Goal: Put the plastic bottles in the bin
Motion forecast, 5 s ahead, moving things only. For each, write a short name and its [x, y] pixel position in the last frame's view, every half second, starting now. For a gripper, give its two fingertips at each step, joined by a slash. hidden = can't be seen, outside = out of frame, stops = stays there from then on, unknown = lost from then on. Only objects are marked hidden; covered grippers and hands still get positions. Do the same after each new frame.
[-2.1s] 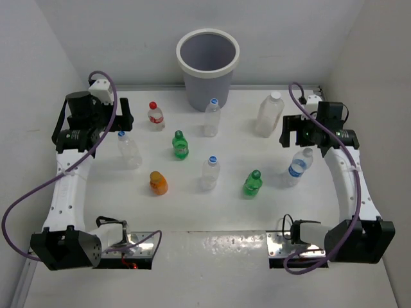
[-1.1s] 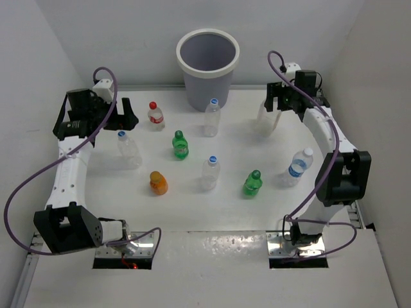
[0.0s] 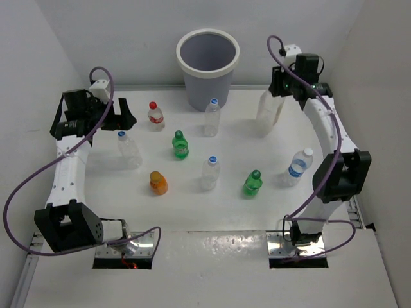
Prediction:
large square clear bottle with white cap: [270, 109] [233, 17] [212, 52] [208, 63] [209, 66] [211, 67] stops
clear bottle with blue cap: [129, 151] [129, 151] [129, 151] [129, 151] [129, 151] [129, 151] [127, 141] [127, 74] hidden hidden hidden
robot's left gripper: [113, 118]/[134, 119] [113, 117]/[133, 119] [105, 122]/[126, 122] [91, 123]/[114, 126] [104, 134]/[124, 140] [115, 137]/[131, 142] [122, 131]/[128, 133] [111, 53]/[120, 57] [153, 12]/[161, 15] [194, 39]/[201, 43] [183, 40]/[205, 49]
robot's right gripper: [271, 87]/[279, 85] [255, 9]/[265, 5] [215, 43]/[223, 39] [216, 50]/[237, 41] [271, 91]/[296, 84] [286, 125]/[311, 123] [287, 138]/[311, 137] [285, 145]/[309, 145] [287, 143]/[311, 143] [288, 149]/[312, 148] [287, 153]/[311, 152]

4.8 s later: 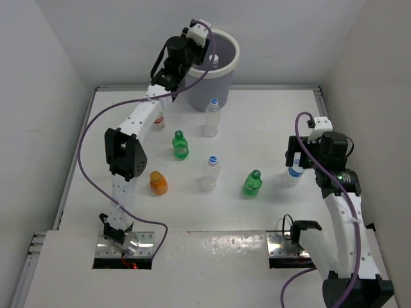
water bottle with blue label: [297, 168] [293, 167] [281, 120] [264, 38] [224, 43] [219, 48] [203, 59] [199, 63] stops
clear bottle with blue cap: [212, 118] [212, 118] [212, 118] [212, 118] [212, 118] [212, 118] [212, 118] [212, 118] [212, 117] [205, 73] [198, 30]
robot's left gripper: [192, 39]/[204, 45] [178, 41]/[200, 49] [158, 61]/[181, 71] [164, 90]/[182, 102] [157, 109]/[174, 118] [157, 113]/[174, 121] [179, 97]/[195, 109] [200, 99]/[214, 111] [213, 101]/[222, 108] [228, 77]/[237, 86] [190, 4]/[204, 12]
robot's right gripper: [287, 153]/[311, 152] [289, 153]/[308, 153] [295, 146]/[304, 146] [288, 28]/[297, 27] [229, 30]/[237, 28] [225, 37]/[234, 34] [231, 27]/[254, 23] [291, 62]/[316, 62] [288, 119]/[311, 119] [281, 147]/[302, 144] [276, 172]/[295, 164]

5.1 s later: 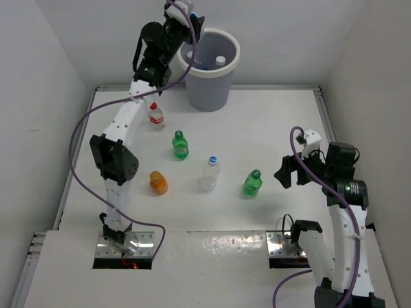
clear bottle with blue cap: [197, 29] [198, 50] [201, 49] [202, 49] [202, 49] [201, 49] [194, 52] [189, 53] stops
green bottle: [252, 184] [252, 184] [252, 184] [252, 177] [250, 130] [235, 29] [218, 47] [209, 58] [209, 61] [209, 61] hidden
clear bottle with blue cap: [210, 173] [210, 173] [210, 173] [210, 173] [210, 173] [210, 173] [210, 173] [210, 173] [210, 173] [214, 144] [222, 70]
robot's left gripper: [188, 10]/[202, 17] [184, 33]/[205, 39] [160, 13]/[185, 22] [141, 57]/[166, 66] [144, 95]/[166, 106] [171, 120]/[186, 136] [179, 129]/[193, 147] [195, 140]/[203, 163] [213, 150]/[215, 174] [219, 157]/[221, 167] [212, 15]/[223, 25]
robot's right gripper: [275, 173]/[294, 165] [272, 175]/[290, 166] [261, 181]/[274, 166] [247, 182]/[259, 167] [251, 156]/[256, 152] [236, 22]/[244, 17] [214, 52]/[226, 45] [227, 33]/[252, 21] [274, 92]/[297, 85] [287, 119]/[309, 115] [275, 143]/[294, 139]

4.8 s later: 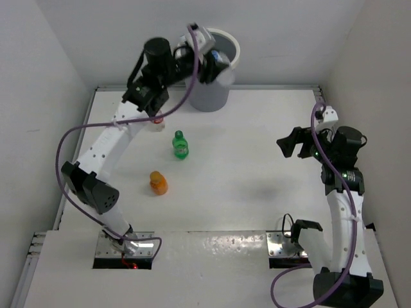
green bottle: hidden [198, 38] [203, 46] [206, 51] [205, 51] [205, 51] [205, 51] [205, 51] [205, 51] [205, 51] [208, 55]
clear bottle with blue cap: [222, 70] hidden [209, 63] [208, 63] [208, 63] [208, 63] [208, 63] [208, 63] [208, 63] [206, 63] [202, 62]
orange bottle: [159, 184] [159, 184] [159, 184] [159, 184] [159, 184] [158, 184] [166, 128] [216, 43] [234, 33] [225, 55] [223, 62]
robot's left gripper: [219, 52]/[228, 64] [219, 38]/[229, 45] [198, 30]/[220, 41] outside [45, 90]/[82, 83] [51, 97]/[86, 90] [73, 92]/[106, 90] [117, 103]/[140, 105] [127, 110]/[147, 113] [127, 112]/[147, 114] [135, 110]/[153, 113]
robot's right gripper: [278, 139]/[298, 136] [262, 150]/[280, 142] [244, 164]/[259, 148] [193, 174]/[202, 154] [153, 183]/[162, 164] [151, 186]/[158, 172] [162, 148]/[167, 141] outside [233, 38]/[242, 36] [225, 37]/[243, 32] [230, 44]/[250, 40]

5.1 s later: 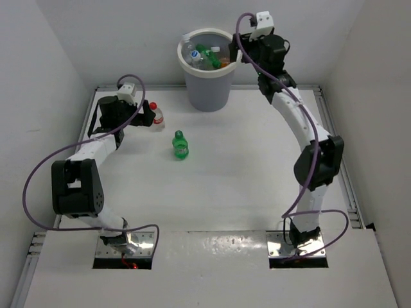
clear bottle with red cap and label: [155, 117] [155, 105] [148, 45] [201, 22] [215, 46] [217, 51] [217, 51] [217, 51] hidden [217, 51] [216, 52]
green bottle: [180, 145] [180, 145] [180, 145] [180, 145] [180, 145] [180, 145] [180, 145] [179, 139] [193, 41] [219, 25] [218, 27]
robot's left gripper: [136, 109]/[154, 113] [154, 104]/[163, 106] [141, 37]/[149, 40] [190, 1]/[198, 4] [188, 14]/[210, 22] [76, 2]/[112, 5] [96, 107]/[121, 103] [92, 110]/[116, 105] [105, 109]/[126, 105] [111, 107]/[131, 105] [115, 111]/[134, 108]
robot's right gripper: [232, 43]/[253, 39] [255, 91]/[275, 86] [260, 133]/[278, 127] [261, 139]/[279, 134] [254, 147]/[271, 139] [201, 143]/[212, 128] [167, 146]/[180, 134] [175, 144]/[180, 140] [187, 45]/[197, 37] [219, 15]/[230, 10] [214, 29]/[224, 25]

